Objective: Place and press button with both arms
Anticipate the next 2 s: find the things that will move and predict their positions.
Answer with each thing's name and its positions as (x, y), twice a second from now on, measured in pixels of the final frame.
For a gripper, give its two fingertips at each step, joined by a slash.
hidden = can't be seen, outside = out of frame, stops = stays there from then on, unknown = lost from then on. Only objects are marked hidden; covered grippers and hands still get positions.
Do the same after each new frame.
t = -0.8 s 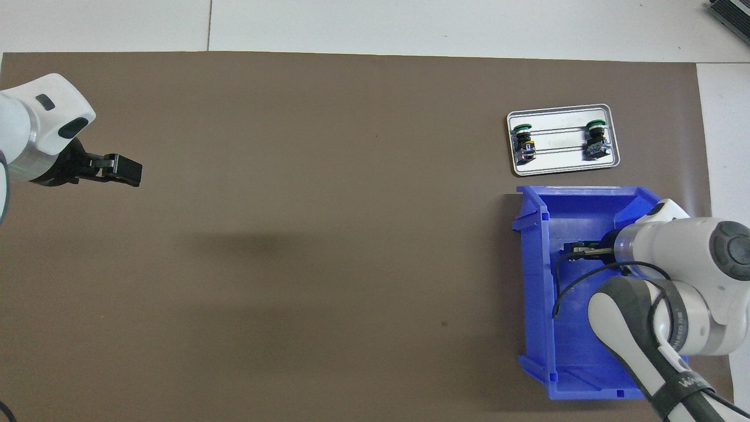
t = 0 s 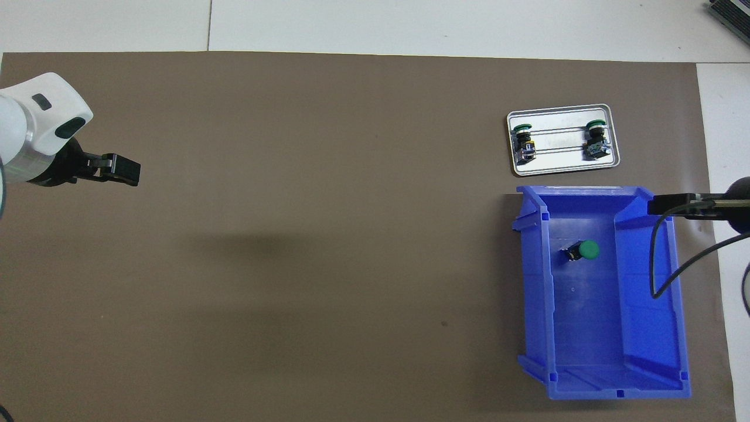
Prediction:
robot's right gripper: (703, 212)/(647, 208) outside/(729, 183) outside/(711, 182) outside/(704, 188) outside/(702, 196)

